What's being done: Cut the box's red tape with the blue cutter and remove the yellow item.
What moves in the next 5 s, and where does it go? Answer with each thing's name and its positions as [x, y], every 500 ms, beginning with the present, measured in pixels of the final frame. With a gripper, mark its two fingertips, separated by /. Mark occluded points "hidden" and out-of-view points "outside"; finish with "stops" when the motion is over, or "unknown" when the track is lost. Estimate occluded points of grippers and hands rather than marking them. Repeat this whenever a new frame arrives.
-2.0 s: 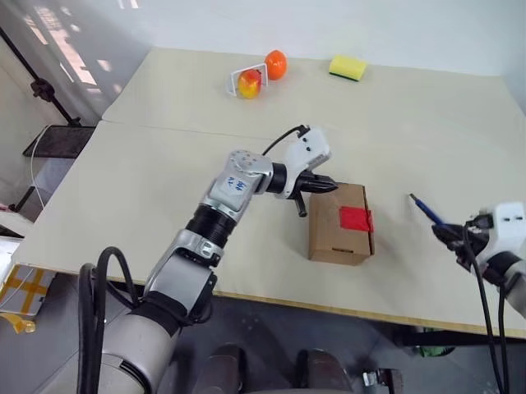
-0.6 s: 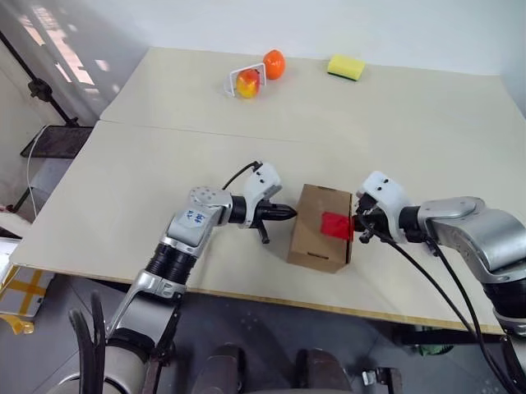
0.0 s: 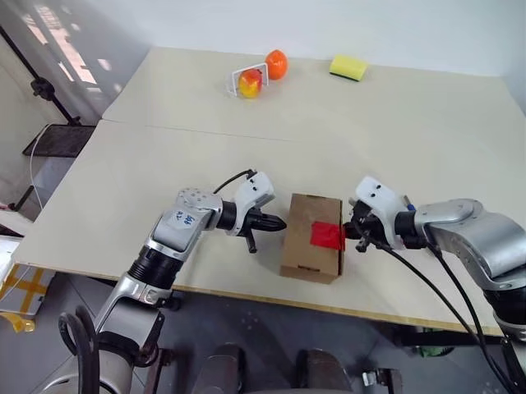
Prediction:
cardboard box with red tape: [312, 238] [312, 240] [311, 240] [318, 242] [321, 243] [321, 243] [315, 241] [315, 240] [328, 232] [334, 220] [336, 211]
left gripper: [287, 227]/[286, 224] [285, 204]/[284, 201] [313, 213]/[312, 211] [308, 215]/[308, 212] [307, 215]/[306, 212] [307, 214]/[306, 211] [304, 213]/[303, 211] [305, 214]/[305, 212] [307, 210]/[306, 207] [305, 203]/[305, 201] [294, 202]/[293, 199]
right gripper: [340, 231]/[341, 227] [359, 209]/[362, 204] [344, 207]/[371, 182] [351, 231]/[370, 207] [359, 241]/[376, 216] [349, 238]/[358, 229] [331, 226]/[334, 229] [331, 227]/[334, 230] [344, 218]/[347, 220] [348, 201]/[351, 204] [347, 186]/[350, 189]

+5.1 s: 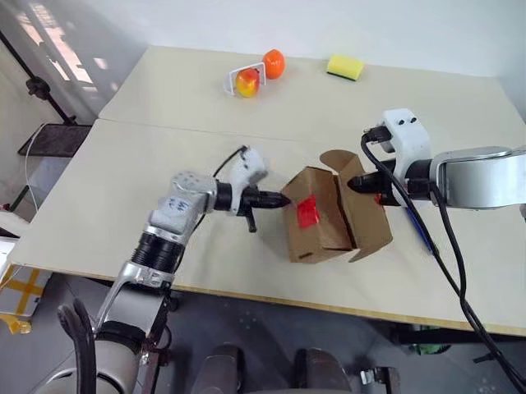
cardboard box with red tape: [337, 209] [328, 211] [327, 213] [348, 241] [343, 235] [341, 223] [340, 218] [339, 222] [339, 226] [342, 219] [345, 213]
yellow and white plush toy: hidden hidden [294, 226] [325, 245] [326, 243] [315, 237] [309, 233] [306, 236] [303, 239] [298, 233] [293, 230]
left gripper: [291, 202]/[290, 199] [326, 190]/[325, 185] [293, 206]/[292, 203] [261, 227]/[261, 223] [281, 219]/[280, 215] [296, 212]/[295, 209] [296, 210]/[295, 207] [287, 214]/[286, 210] [278, 218]/[277, 214] [289, 228]/[289, 216] [302, 241]/[304, 218]
right gripper: [347, 183]/[350, 186] [339, 181]/[343, 184] [347, 183]/[350, 185] [370, 218]/[372, 222] [362, 209]/[365, 213] [358, 194]/[361, 197] [357, 188]/[360, 191] [358, 197]/[361, 200] [359, 206]/[362, 209] [379, 201]/[393, 189] [407, 196]/[436, 166]

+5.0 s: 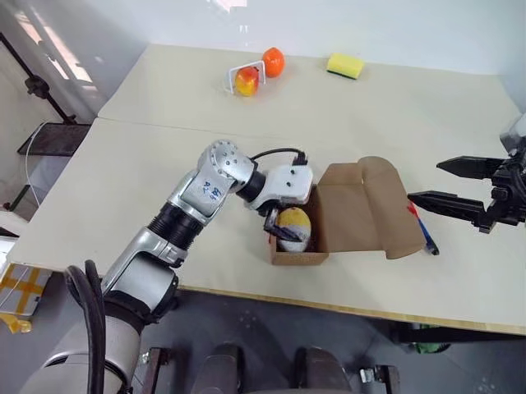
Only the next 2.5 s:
cardboard box with red tape: [345, 213] [351, 213] [347, 216] [346, 220] [351, 224] [353, 227]
yellow and white plush toy: [293, 230] [302, 219] [284, 181] [234, 146] [194, 159] [165, 175]
left gripper: [302, 241]/[304, 218] [306, 223]/[315, 205] [288, 178]/[294, 164] [239, 140]/[232, 126] [208, 148]/[190, 128] [187, 165]/[162, 138]
right gripper: [407, 196]/[436, 166] [406, 208]/[436, 177] [409, 205]/[435, 171] [409, 195]/[430, 159] [411, 189]/[428, 152] [420, 203]/[431, 163]

